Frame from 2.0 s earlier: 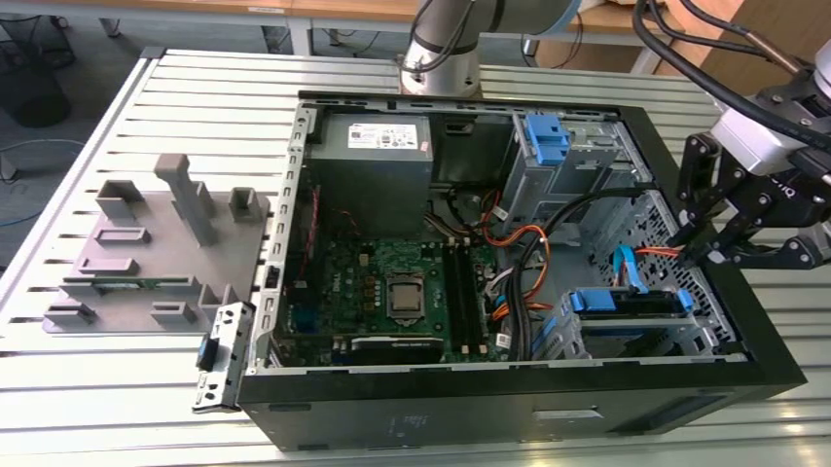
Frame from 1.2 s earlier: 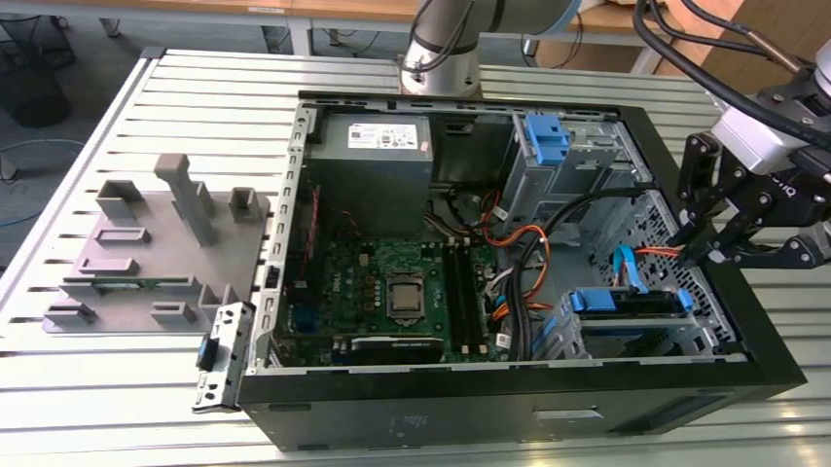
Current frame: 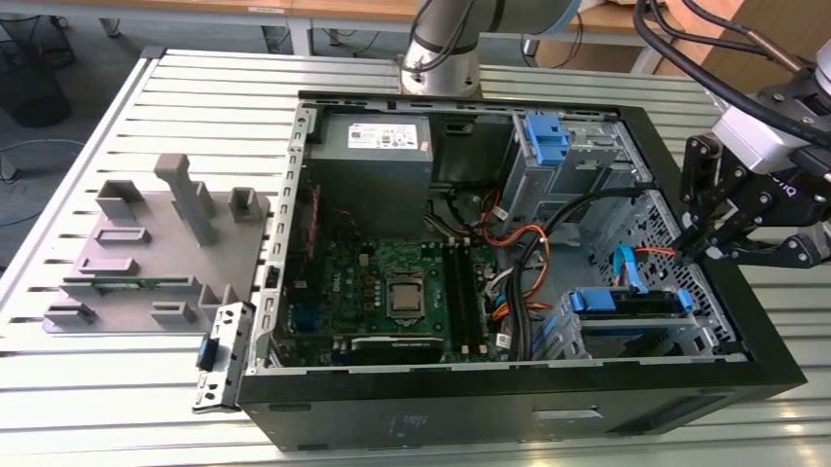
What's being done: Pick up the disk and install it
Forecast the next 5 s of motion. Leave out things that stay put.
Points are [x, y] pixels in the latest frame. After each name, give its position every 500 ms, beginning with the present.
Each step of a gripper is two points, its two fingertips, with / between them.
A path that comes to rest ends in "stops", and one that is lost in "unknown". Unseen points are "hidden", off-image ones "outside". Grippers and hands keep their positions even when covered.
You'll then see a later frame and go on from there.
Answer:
gripper: [686, 245]/[695, 256] [685, 245]/[693, 256] [679, 245]/[688, 256] [672, 246]/[681, 257] stops

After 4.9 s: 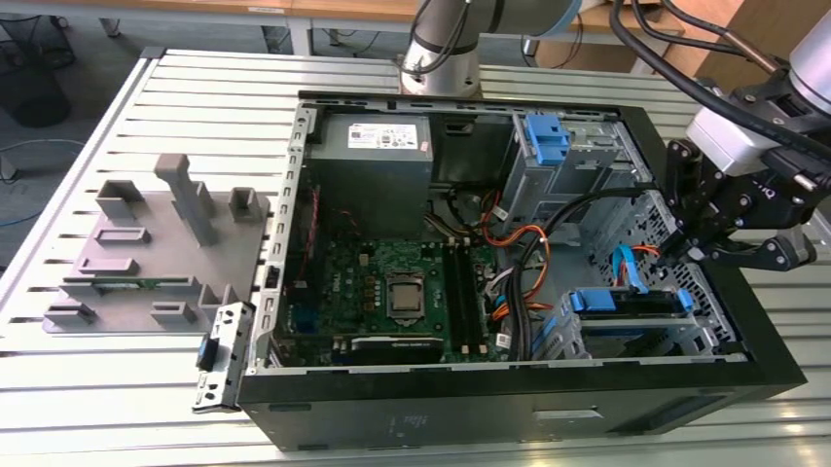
gripper: [672, 251]/[677, 257] [668, 253]/[673, 259] [669, 255]/[673, 261] [670, 257]/[674, 263] [669, 259]/[673, 265] [666, 261]/[670, 267] [665, 263]/[669, 270] [666, 264]/[670, 270] [668, 265]/[671, 271] stops

